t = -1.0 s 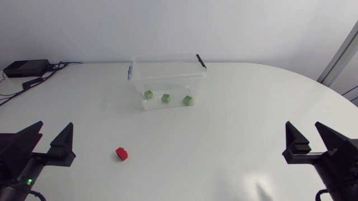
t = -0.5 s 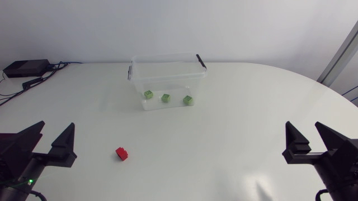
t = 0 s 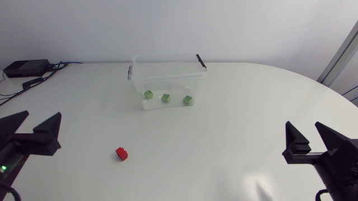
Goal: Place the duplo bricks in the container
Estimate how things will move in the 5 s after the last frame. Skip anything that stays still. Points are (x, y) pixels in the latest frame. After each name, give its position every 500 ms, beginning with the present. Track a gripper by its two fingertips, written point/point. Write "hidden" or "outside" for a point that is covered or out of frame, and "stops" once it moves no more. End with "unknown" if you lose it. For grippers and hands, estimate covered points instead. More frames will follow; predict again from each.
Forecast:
red duplo brick: (122, 154) (122, 154) hidden hidden hidden hidden hidden hidden hidden hidden (131, 71)
robot's left gripper: (31, 114)/(66, 117) (69, 122)/(94, 138) (99, 149)/(115, 168) (112, 149)/(126, 167) (120, 150)/(127, 159) (113, 145)/(119, 152) (106, 141)/(119, 154) (91, 139)/(109, 152) (98, 139)/(108, 146) (104, 124)/(110, 129) (136, 63)/(142, 68)

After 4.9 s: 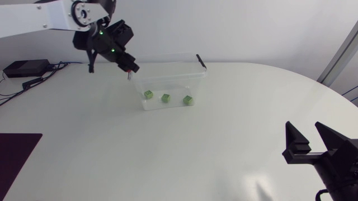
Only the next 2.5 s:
red duplo brick: (128, 68) (142, 85) (153, 99) stops
robot's left gripper: (127, 67)/(133, 71) (145, 63)/(159, 73) (75, 31)/(102, 45) (23, 61)/(63, 75) (30, 103)/(68, 113) (41, 119)/(75, 123)

